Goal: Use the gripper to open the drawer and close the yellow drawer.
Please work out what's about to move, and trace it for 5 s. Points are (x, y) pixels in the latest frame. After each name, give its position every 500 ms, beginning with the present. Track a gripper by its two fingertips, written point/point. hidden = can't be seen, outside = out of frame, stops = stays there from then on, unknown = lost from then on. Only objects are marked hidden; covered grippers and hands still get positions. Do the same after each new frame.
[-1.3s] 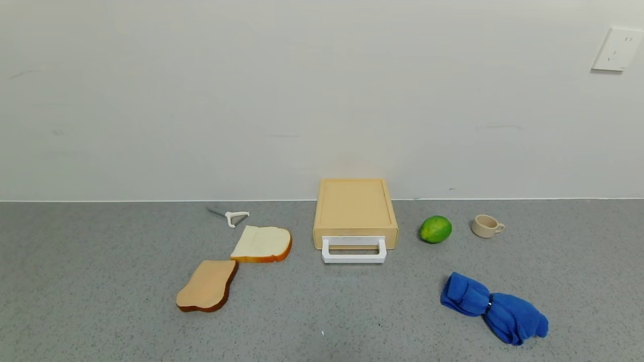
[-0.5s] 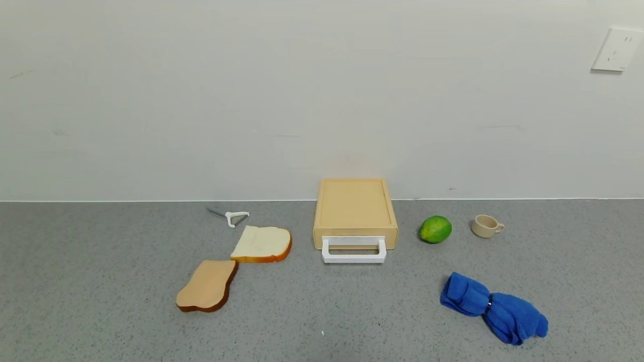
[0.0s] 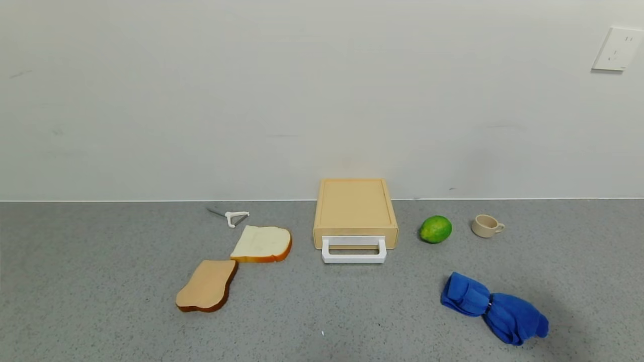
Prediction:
yellow drawer with white handle: (355, 219) (355, 219) (355, 219) (355, 219) (355, 219) (355, 219) (355, 219) (355, 221) (356, 227) (356, 235) (357, 244)
robot's right gripper: outside (490, 211)/(550, 209) (400, 236)/(451, 234) (369, 246)/(414, 249) (364, 245)/(405, 253) (366, 245)/(406, 253) (366, 249)/(405, 256) (366, 254)/(406, 261) (367, 266)/(408, 271) (369, 277)/(413, 281) (373, 290)/(418, 293)

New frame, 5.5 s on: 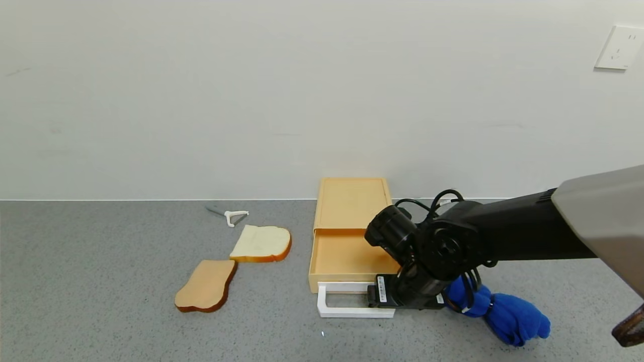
robot's right gripper: (373, 306)/(421, 306) (374, 313)/(423, 312) (378, 319)/(429, 317) (383, 301)/(437, 299) (418, 277)/(474, 272) (465, 288)/(515, 279) (483, 296)/(529, 286) (485, 296)/(531, 287) (476, 296)/(522, 286) (410, 297)/(458, 282) (357, 301)/(409, 287)

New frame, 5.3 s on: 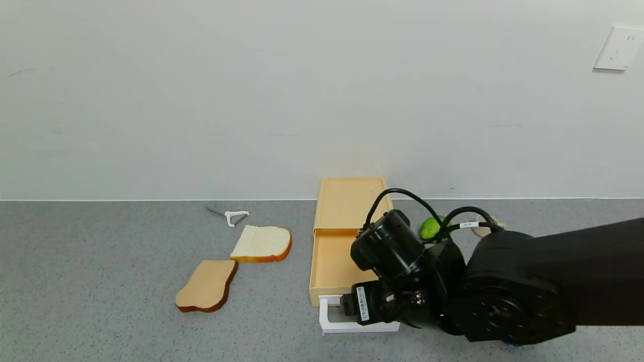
yellow drawer with white handle: (359, 271) (359, 271) (359, 271) (359, 272) (359, 272) (359, 271) (359, 271) (359, 271) (358, 270) (356, 266) (357, 257)
robot's right gripper: (346, 301)/(398, 292) (348, 308)/(400, 303) (348, 310)/(400, 312) (346, 313)/(399, 320) (347, 311)/(399, 320) (353, 307)/(407, 314) (361, 304)/(415, 310) (365, 307)/(417, 313) (360, 305)/(411, 311) (357, 296)/(405, 302) (359, 285)/(406, 292)

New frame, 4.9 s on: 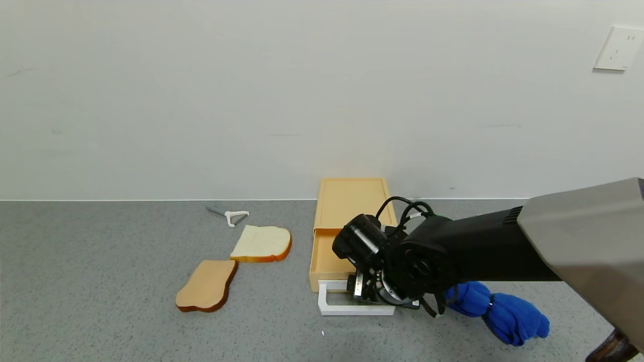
yellow drawer with white handle: (357, 258) (357, 249) (356, 240) (356, 230) (356, 222) stops
robot's right gripper: (359, 286)/(407, 294) (358, 276)/(403, 283) (356, 263)/(400, 270) (355, 255)/(397, 261) (355, 247)/(396, 252) (354, 242)/(393, 248) (355, 243)/(397, 247) (375, 228)/(427, 228) (492, 237)/(559, 229) (627, 291)/outside outside

